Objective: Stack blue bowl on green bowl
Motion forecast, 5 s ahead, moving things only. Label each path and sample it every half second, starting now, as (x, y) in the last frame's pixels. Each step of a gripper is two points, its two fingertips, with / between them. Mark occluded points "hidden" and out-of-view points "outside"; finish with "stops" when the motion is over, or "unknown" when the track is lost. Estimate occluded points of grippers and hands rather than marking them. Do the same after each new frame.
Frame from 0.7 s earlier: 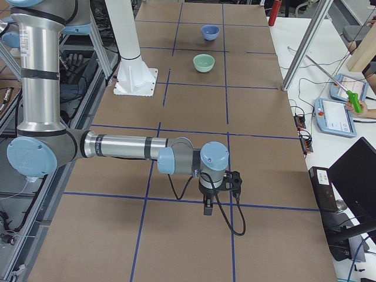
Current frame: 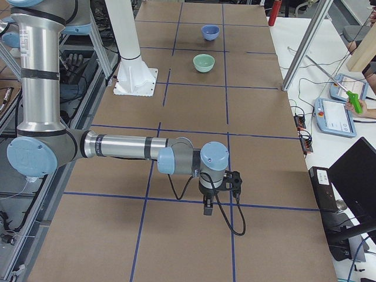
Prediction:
blue bowl: (210, 32) (210, 32) (210, 32) (210, 32) (209, 32) (208, 32) (211, 22) (212, 20) (211, 29) (209, 41) (208, 50)
robot's left gripper: outside/(210, 1) outside/(211, 4) (211, 11)/(210, 16) (208, 22)/(208, 27) (207, 28)/(207, 33) (207, 31)/(207, 32) (208, 25)/(208, 25) (213, 12)/(213, 12) (209, 28)/(209, 28) (204, 44)/(205, 44) (205, 49)/(205, 49)

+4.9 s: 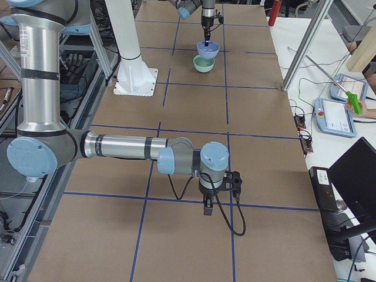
blue bowl: (208, 50) (207, 51) (206, 52) (205, 54) (204, 59) stops
robot's left gripper: (205, 48)/(205, 49) (205, 50)/(205, 50) (204, 51)/(204, 51) (203, 51)/(203, 52) (202, 50)/(203, 53) (204, 45)/(205, 49) (217, 29)/(216, 34) (225, 9)/(222, 15) outside/(217, 3) outside/(206, 3) outside/(204, 2)

